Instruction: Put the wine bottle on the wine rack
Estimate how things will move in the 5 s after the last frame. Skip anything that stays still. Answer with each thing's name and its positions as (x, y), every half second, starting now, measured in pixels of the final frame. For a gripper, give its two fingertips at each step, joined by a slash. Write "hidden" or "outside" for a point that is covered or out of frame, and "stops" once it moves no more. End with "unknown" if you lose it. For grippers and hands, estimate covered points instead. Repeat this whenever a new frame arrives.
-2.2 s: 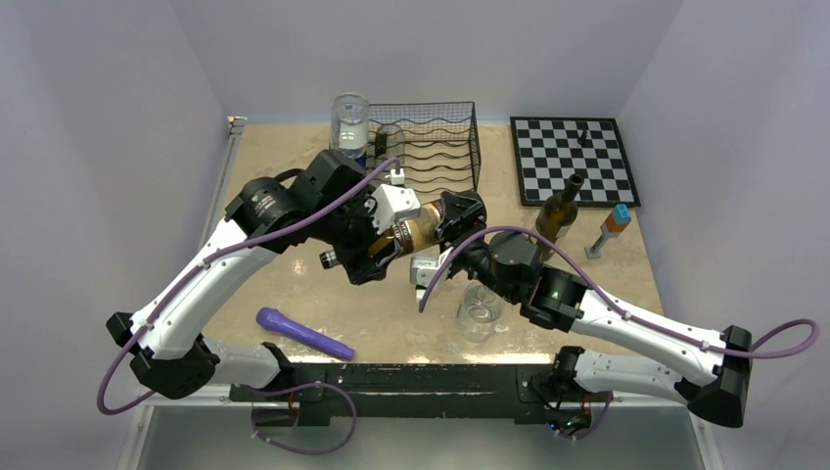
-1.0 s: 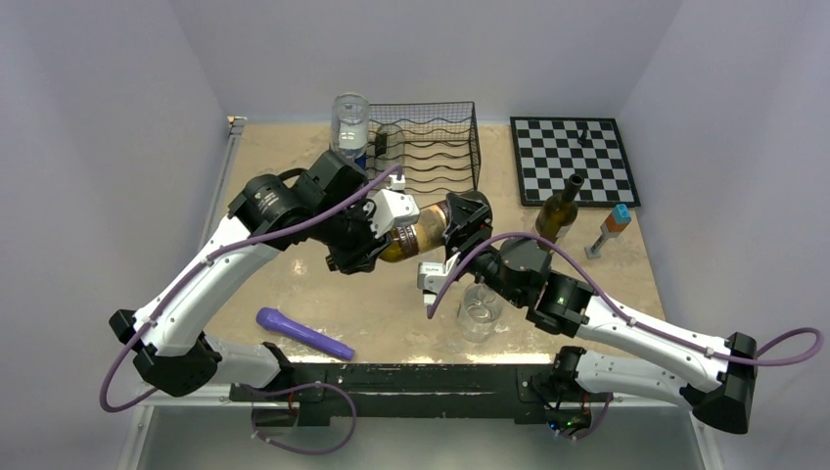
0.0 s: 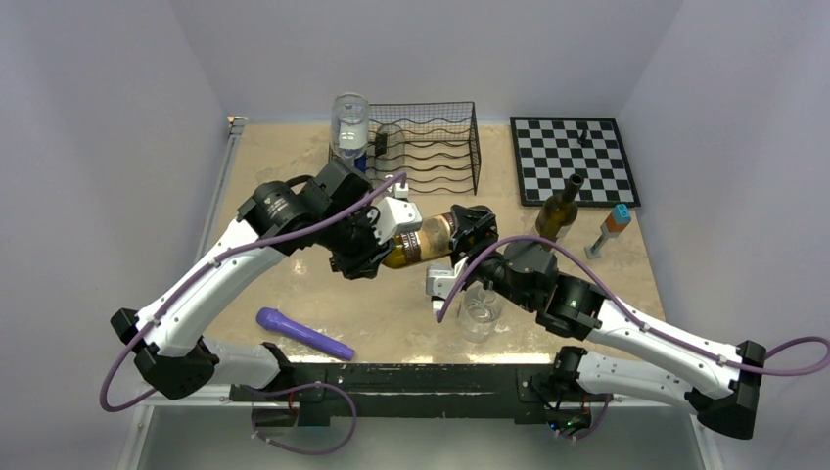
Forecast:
brown wine bottle with tan label: (423, 241) (413, 227) (403, 212) (399, 215) (407, 224) (419, 217) (421, 203) (422, 184) (422, 168) stops
robot's left gripper: (371, 262)/(376, 275) (369, 245)/(376, 258) (354, 230)/(365, 240) (364, 266)/(375, 272) (385, 271)/(397, 274) (403, 257)/(415, 259) (403, 249)/(414, 251) (417, 227)/(428, 226) (419, 209)/(429, 207) (425, 204)/(435, 202) (415, 202)/(444, 191)
robot's right gripper: (447, 239)/(450, 208) (440, 231)/(446, 196) (442, 224)/(453, 189) (466, 195)/(506, 158) (473, 216)/(513, 179) (485, 223)/(526, 186) (481, 226)/(521, 187) (481, 231)/(519, 192) (488, 232)/(528, 195) stops

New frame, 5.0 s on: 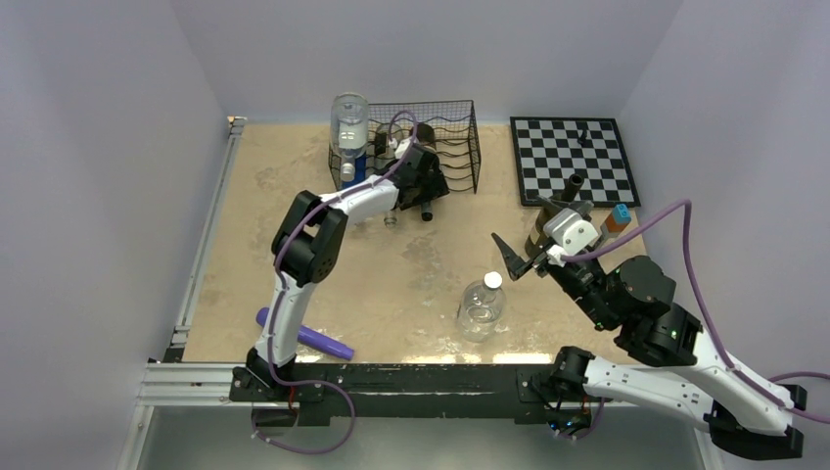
green wine bottle with white label: (555, 218) (555, 218) (554, 219) (548, 220) (536, 218) (523, 217) (475, 227) (447, 237) (438, 240) (435, 240) (430, 218)
robot's left gripper: (415, 202)/(443, 192) (415, 204)/(447, 195) (382, 191)/(418, 188) (346, 202)/(385, 200) (340, 201)/(379, 205) (385, 214)/(413, 236) (419, 223)/(438, 253) (443, 235)/(450, 270) (439, 245)/(444, 274) (433, 250)/(439, 279) (409, 209)/(420, 244)
robot's right gripper: (491, 232)/(532, 196) (516, 206)/(565, 179) (543, 197)/(589, 194) (561, 188)/(589, 191) (563, 191)/(576, 192) (542, 186)/(556, 187) (498, 178)/(510, 177) (476, 183)/(485, 183) (472, 186)/(481, 186) (468, 186)/(477, 187) (474, 185)/(504, 175)

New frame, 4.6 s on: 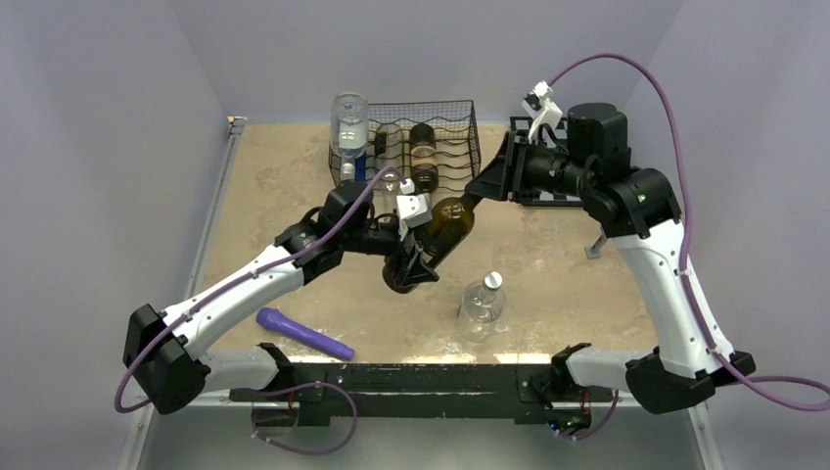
green wine bottle with white label: (434, 240) (429, 212) (427, 190) (429, 178) (430, 178) (435, 176) (446, 171) (462, 196) (468, 209) stops
robot's left gripper: (431, 246)/(438, 276) (404, 197)/(414, 234) (405, 155)/(406, 192) (420, 142)/(416, 175) (422, 142)/(417, 176) (422, 141)/(417, 175) (422, 120)/(423, 159) (399, 142)/(418, 186) (381, 176)/(410, 217) (362, 183)/(396, 220) (361, 191)/(394, 228)
robot's right gripper: (467, 186)/(478, 186) (477, 182)/(508, 169) (473, 201)/(499, 183) (462, 218)/(482, 200) (461, 220)/(476, 207) (467, 220)/(475, 213) (484, 211)/(495, 204) (490, 246)/(501, 241) (487, 249)/(498, 245) (479, 251)/(490, 248) (474, 248)/(484, 246)

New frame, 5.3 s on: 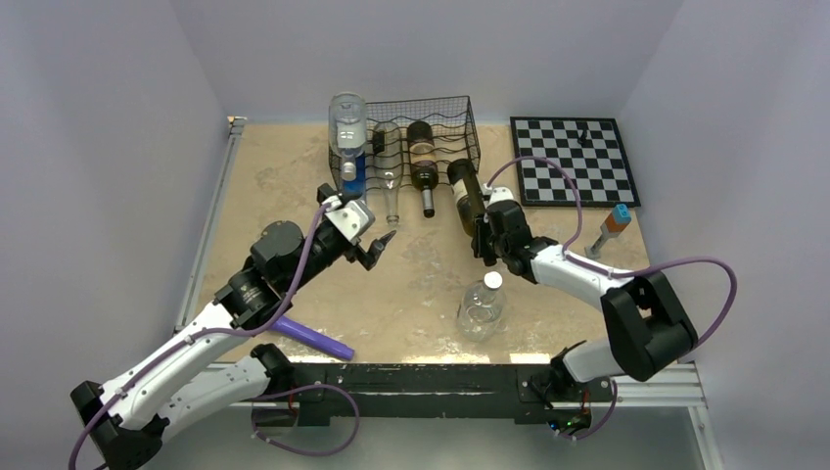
green wine bottle with white label: (468, 203) (463, 189) (459, 179) (456, 168) (454, 159) stops
robot's left gripper: (363, 195)/(394, 230) (368, 191)/(399, 227) (368, 189)/(399, 225) (371, 190)/(401, 226) (375, 189)/(405, 226) (379, 190)/(408, 226) (378, 189)/(407, 226) (368, 190)/(401, 222) (375, 205)/(408, 231) (360, 200)/(396, 222) (356, 205)/(392, 227)
robot's right gripper: (474, 243)/(484, 242) (467, 230)/(477, 229) (456, 220)/(465, 220) (450, 203)/(457, 206) (445, 188)/(450, 193) (441, 177)/(454, 193) (448, 173)/(468, 193) (474, 179)/(504, 192) (506, 224)/(545, 227) (486, 279)/(523, 268) (476, 291)/(503, 279)

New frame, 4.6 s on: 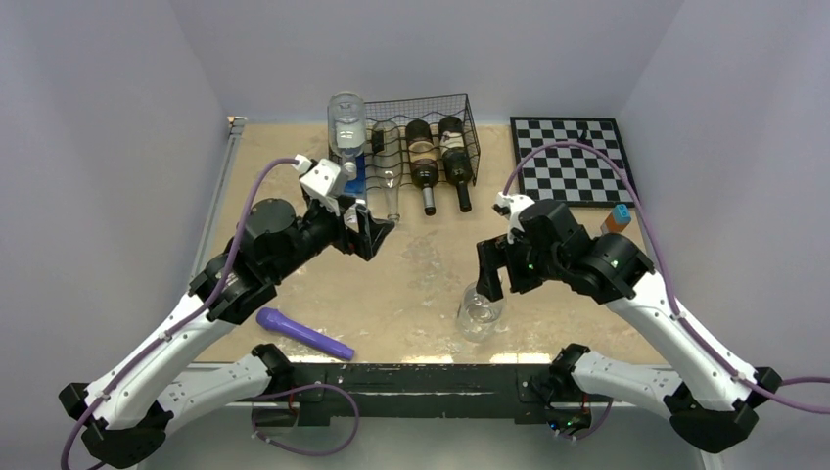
wide clear bottle with white cap: (481, 308) (474, 310) (466, 312) (443, 300) (412, 271) (404, 277) (406, 279) (403, 280) (399, 277) (395, 273) (392, 270)
robot's left gripper: (357, 200)/(393, 222) (349, 205)/(386, 225) (349, 206)/(386, 226) (368, 243)/(397, 267) (354, 282)/(386, 292) (356, 292)/(387, 297) (359, 295)/(389, 301) (349, 292)/(382, 296) (345, 277)/(379, 280) (338, 274)/(373, 277) (334, 271)/(370, 276)
robot's right gripper: (479, 287)/(513, 273) (476, 295)/(496, 285) (482, 294)/(495, 288) (449, 278)/(461, 271) (429, 250)/(440, 248) (422, 265)/(431, 263) (428, 269)/(435, 265) (435, 312)/(442, 306) (432, 325)/(440, 317) (427, 319)/(441, 306) (417, 311)/(433, 296)

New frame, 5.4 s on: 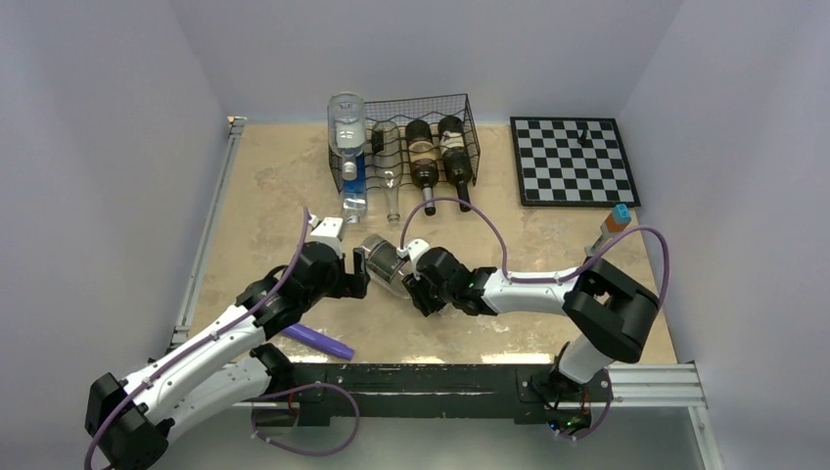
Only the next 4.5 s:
wide clear bottle with white cap: (388, 266) (386, 258) (407, 266) (416, 247) (396, 163) (392, 130) (386, 127) stops
robot's left gripper: (332, 272)/(367, 277) (328, 272)/(364, 277) (325, 270)/(362, 274) (321, 266)/(358, 270) (312, 251)/(350, 253) (300, 257)/(338, 258) (293, 264)/(332, 263) (294, 263)/(333, 263) (292, 261)/(332, 260) (286, 242)/(329, 247)
robot's right gripper: (417, 303)/(427, 293) (414, 297)/(423, 289) (433, 303)/(443, 295) (444, 290)/(454, 282) (417, 214)/(429, 208) (389, 173)/(400, 172) (377, 158)/(387, 161) (369, 147)/(390, 156) (382, 127)/(414, 136) (464, 144)/(507, 142)

